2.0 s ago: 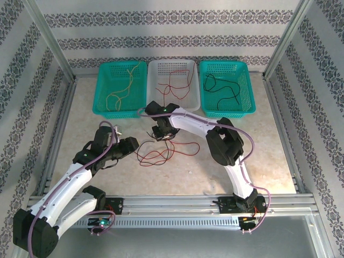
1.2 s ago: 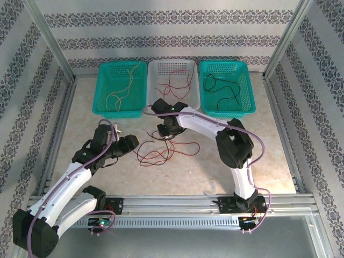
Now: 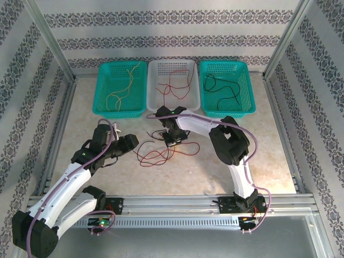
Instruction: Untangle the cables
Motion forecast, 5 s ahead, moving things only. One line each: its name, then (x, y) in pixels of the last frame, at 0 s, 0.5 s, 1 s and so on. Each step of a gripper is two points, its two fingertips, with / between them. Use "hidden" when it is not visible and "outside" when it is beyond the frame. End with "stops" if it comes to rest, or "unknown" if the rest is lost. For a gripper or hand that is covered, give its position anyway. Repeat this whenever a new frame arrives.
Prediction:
red cable: (157, 155) (160, 125) (158, 121) (164, 118) (174, 114) (170, 114) (169, 117) (166, 139) (164, 121) (154, 92) (125, 73)
red cable: (174, 151) (157, 126) (158, 123) (163, 122) (169, 127) (169, 120) (170, 123) (168, 146) (161, 144) (166, 137) (175, 141)
black cable: (153, 152) (156, 133) (153, 129) (158, 124) (174, 131) (169, 129) (169, 131) (170, 149) (167, 141) (176, 135) (183, 135)
robot's left gripper: (130, 145)/(138, 141) (145, 127)/(151, 124) (156, 116)/(164, 117) (155, 122)/(157, 121) (148, 135)/(150, 134) (158, 123)/(163, 127) (170, 131)/(171, 132) (169, 131)/(169, 131) (164, 113)/(164, 113) (160, 89)/(160, 89) (119, 66)/(119, 66)
robot's right gripper: (174, 145)/(174, 145) (165, 114)/(165, 114) (164, 109)/(164, 109) (167, 102)/(168, 102) (176, 95)/(177, 95) (175, 98)/(175, 98) (173, 102)/(174, 102) (172, 113)/(180, 115) (164, 128)/(174, 132) (158, 136)/(161, 137) (170, 142)/(171, 143)

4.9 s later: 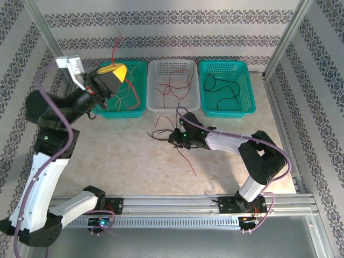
red cable: (124, 74) (132, 71) (151, 68) (175, 67) (175, 89) (173, 90) stops
red cable: (175, 140) (174, 144) (180, 148) (181, 149) (181, 149) (184, 145) (186, 138) (181, 126) (167, 119) (156, 121) (142, 118)
black cable: (182, 134) (188, 135) (195, 140) (196, 142) (197, 144) (200, 142) (202, 139) (196, 133) (184, 138) (164, 151) (160, 154)
robot's left gripper: (125, 66)/(125, 66) (124, 59)/(124, 59) (151, 58)/(151, 58) (172, 51)/(175, 49) (164, 77)/(177, 72) (167, 69)/(179, 66) (154, 109)/(162, 108) (170, 113)/(175, 108) (172, 105)/(172, 105) (159, 103)/(159, 103) (143, 103)/(143, 103)
robot's right gripper: (169, 141)/(170, 142) (173, 142)/(174, 143) (182, 145)/(184, 145) (184, 147)/(185, 148) (185, 147)/(186, 147) (188, 144)/(189, 144) (186, 132)/(188, 132) (173, 125)/(174, 125) (170, 127)/(176, 127) (181, 126)/(193, 130) (173, 143)/(183, 144)

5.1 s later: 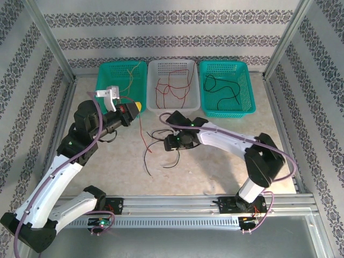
red cable: (139, 117) (132, 124) (134, 131) (137, 135) (141, 137) (143, 137) (145, 137) (149, 122) (159, 105) (174, 93) (176, 91)
black cable: (160, 154) (160, 154) (160, 151) (162, 142) (169, 133) (192, 117) (218, 98) (224, 95) stops
robot's left gripper: (140, 104)/(140, 104) (135, 113)/(135, 113) (136, 117)/(136, 117) (137, 118)/(137, 118) (140, 120)/(140, 120) (148, 123)/(148, 123) (146, 122)/(146, 122) (148, 117)/(148, 117) (162, 69)/(162, 69) (180, 42)/(186, 41) (165, 82)/(181, 80)
robot's right gripper: (169, 147)/(179, 146) (165, 147)/(173, 143) (171, 144)/(176, 142) (177, 145)/(177, 145) (182, 133)/(182, 133) (216, 89)/(216, 89) (235, 81)/(241, 85) (221, 94)/(231, 98) (208, 128)/(219, 131) (211, 131)/(220, 133) (206, 133)/(216, 135)

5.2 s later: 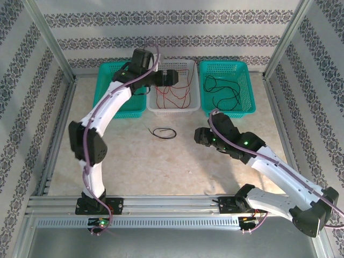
robot's left gripper: (159, 79)/(176, 78) (147, 111)/(160, 110) (148, 131)/(152, 129) (147, 128)/(151, 126) (147, 125)/(152, 123) (143, 132)/(152, 128) (144, 135)/(151, 132) (144, 135)/(147, 134) (145, 134)/(151, 132) (152, 130)/(158, 128) (149, 128)/(157, 126)
robot's right gripper: (197, 134)/(208, 135) (188, 131)/(199, 132) (185, 133)/(196, 133) (188, 131)/(199, 131) (189, 130)/(200, 130) (190, 130)/(201, 130) (193, 130)/(204, 130) (197, 129)/(208, 130) (198, 131)/(209, 131) stops

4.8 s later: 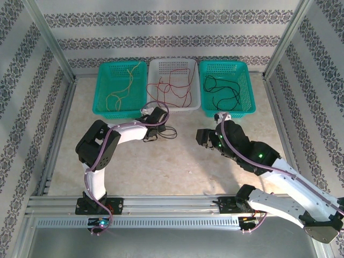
coiled black cable: (166, 133) (165, 132) (166, 132) (167, 132) (169, 133) (171, 133) (178, 122) (175, 107) (169, 99) stops
robot's left gripper: (152, 127)/(159, 125) (149, 128)/(156, 126) (154, 127)/(154, 127) (164, 124)/(171, 124) (172, 132)/(178, 134) (175, 135)/(175, 135) (185, 120)/(185, 120) (171, 102)/(171, 102) (162, 97)/(162, 97) (163, 99)/(163, 99) (162, 100)/(162, 100)
robot's right gripper: (199, 132)/(209, 132) (199, 132)/(210, 132) (200, 132)/(210, 132) (198, 132)/(209, 132) (201, 131)/(212, 132) (204, 132)/(215, 133) (194, 122)/(205, 123) (185, 110)/(196, 112) (181, 106)/(188, 111) (173, 108)/(176, 114) (170, 105)/(171, 109)

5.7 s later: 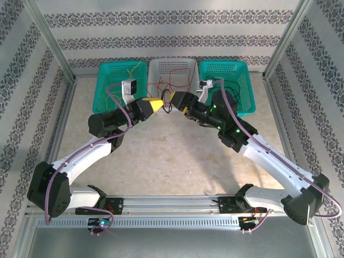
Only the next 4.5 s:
coiled black cable: (167, 101) (185, 103) (180, 111) (177, 118) (180, 105) (175, 110) (171, 116) (180, 110) (206, 92) (223, 82)
robot's left gripper: (162, 102)/(162, 102) (156, 100)/(154, 101) (153, 96)/(157, 100) (176, 111)/(178, 117) (172, 110)/(173, 110) (168, 112)/(168, 112) (169, 114)/(169, 114) (167, 112)/(167, 112) (151, 105)/(159, 110) (132, 115)/(145, 117)
robot's right gripper: (169, 97)/(174, 102) (184, 97)/(184, 97) (187, 102)/(188, 102) (184, 107)/(184, 107) (201, 106)/(214, 107) (193, 110)/(207, 108) (177, 112)/(189, 107) (183, 106)/(184, 105) (219, 82)/(220, 83) (228, 72)/(233, 75)

